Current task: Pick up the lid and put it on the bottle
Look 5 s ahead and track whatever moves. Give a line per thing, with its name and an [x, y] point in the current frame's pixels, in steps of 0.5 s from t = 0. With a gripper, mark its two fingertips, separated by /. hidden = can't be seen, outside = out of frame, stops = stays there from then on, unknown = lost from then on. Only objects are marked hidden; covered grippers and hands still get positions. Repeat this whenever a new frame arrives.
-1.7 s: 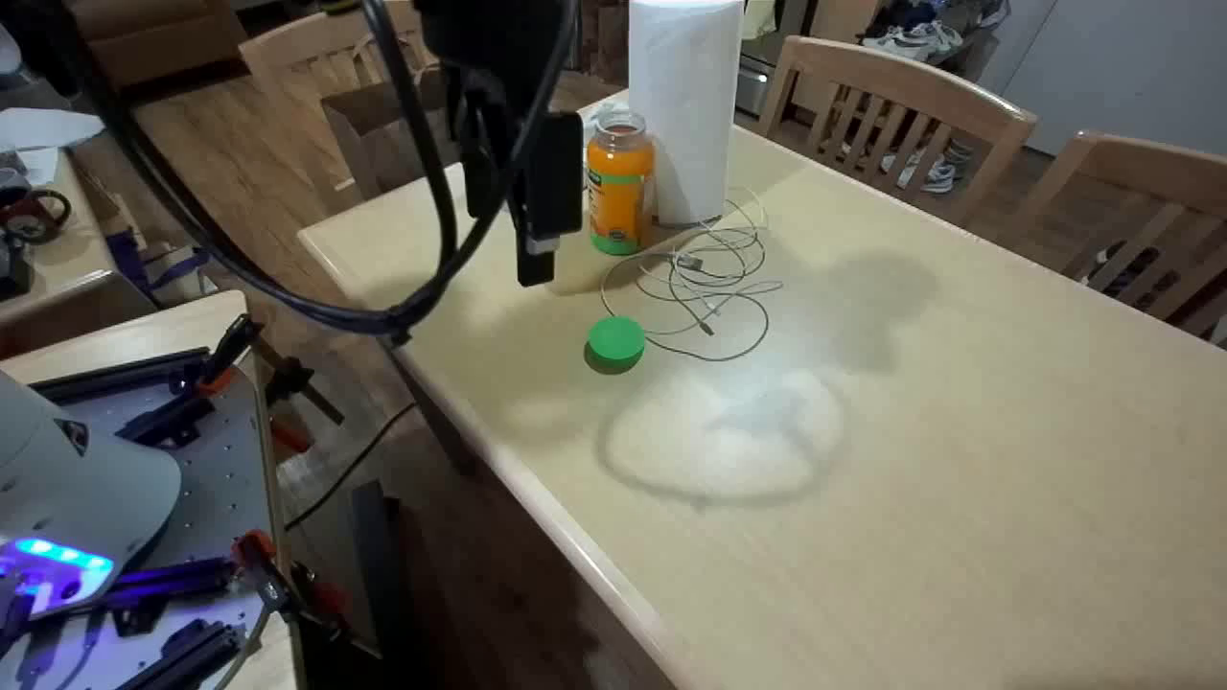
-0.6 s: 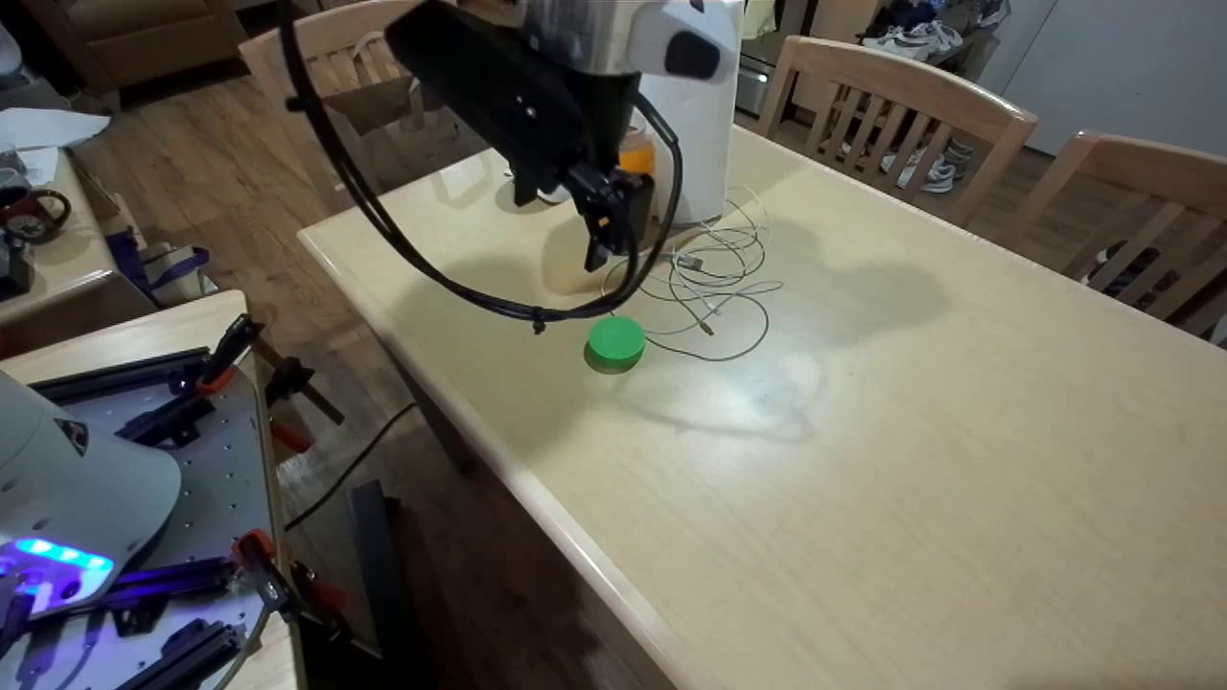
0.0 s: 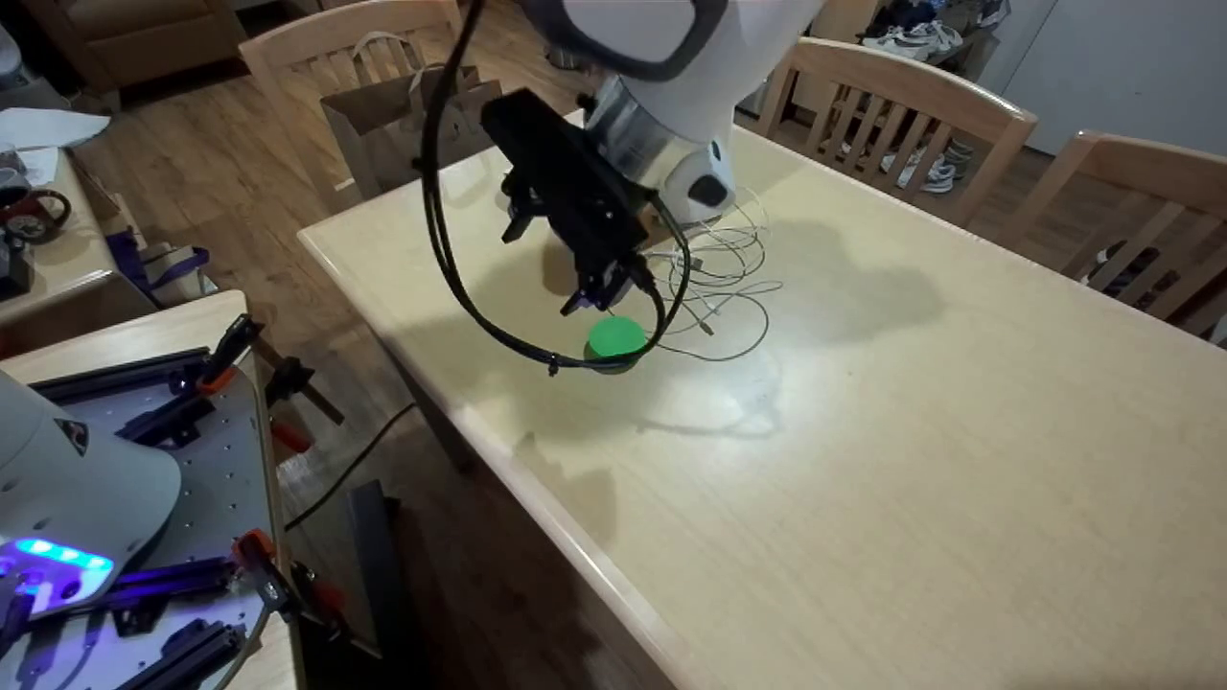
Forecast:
green lid: [615, 343] [615, 343] [615, 343] [600, 341] [595, 339] [589, 339] [588, 339] [594, 324] [601, 304] [605, 161] [574, 105]
gripper: [565, 311]/[513, 245] [603, 358]/[546, 311] [686, 347]/[622, 323] [664, 350]/[606, 318] [659, 339]/[601, 306] [614, 341]/[560, 306] [620, 362]/[564, 334] [614, 359]/[568, 339] [626, 332]/[578, 314] [642, 161]/[585, 159] [620, 103]/[554, 100]

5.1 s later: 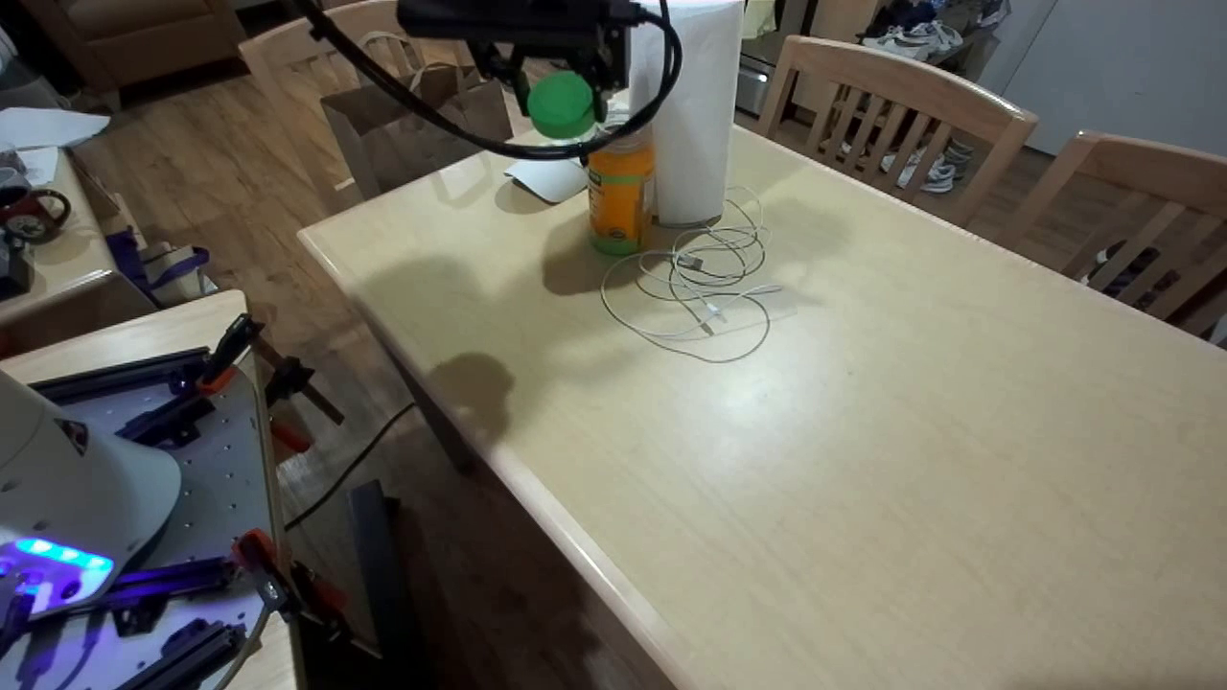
green lid: [562, 103] [537, 147] [561, 132] [590, 121] [611, 125] [598, 119] [584, 114] [578, 114] [582, 110] [589, 106] [609, 102]
gripper: [598, 118]/[533, 112] [566, 159]/[502, 157] [588, 147]/[525, 149] [616, 125]/[560, 142] [642, 122]/[589, 145] [621, 115]/[570, 138] [614, 111]/[564, 134] [605, 118]/[554, 136] [602, 108]/[556, 130] [609, 102]/[567, 126] [629, 95]/[591, 120]

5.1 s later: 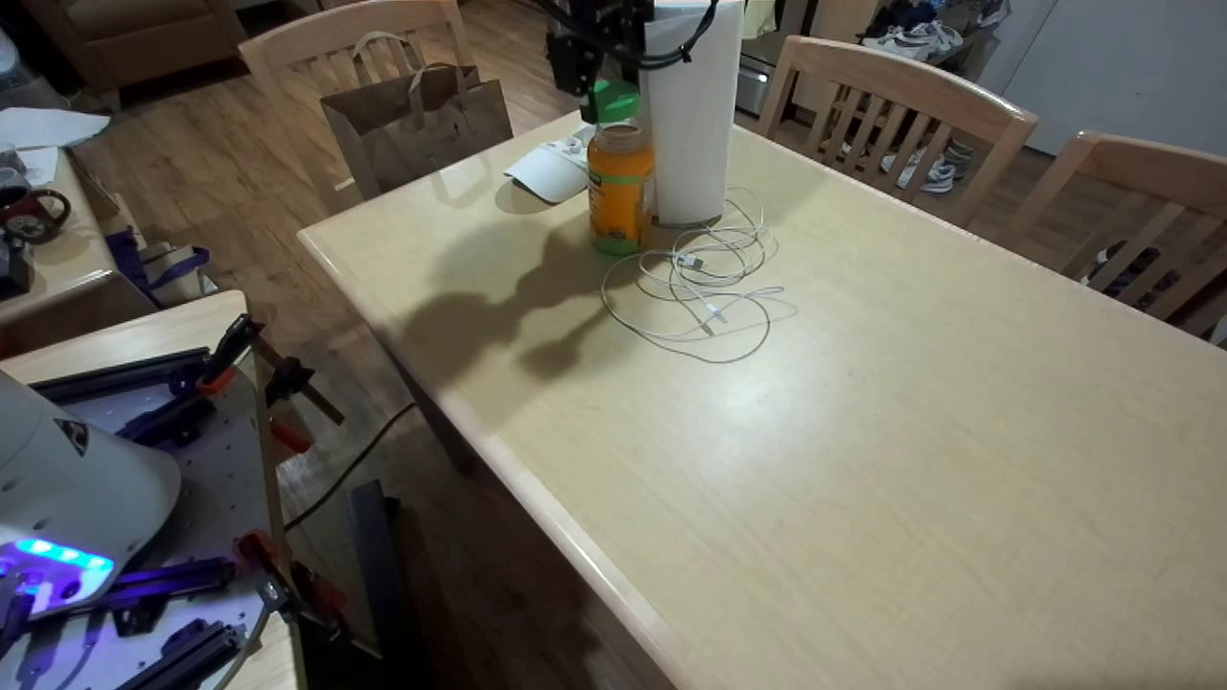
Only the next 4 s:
green lid: [612, 102] [614, 111] [617, 121] [627, 119] [639, 114] stops
orange bottle: [619, 186] [619, 186] [619, 186] [627, 182] [635, 177] stops
white paper towel roll: [683, 107] [684, 107] [686, 107] [693, 102] [701, 97] stops
gripper: [630, 97]/[592, 122] [636, 114]/[598, 136] [639, 114]/[595, 137] [640, 118]/[592, 142] [667, 95]/[621, 130] [672, 98]/[626, 136] [671, 98]/[625, 136] [670, 77]/[626, 118] [668, 62]/[623, 102]

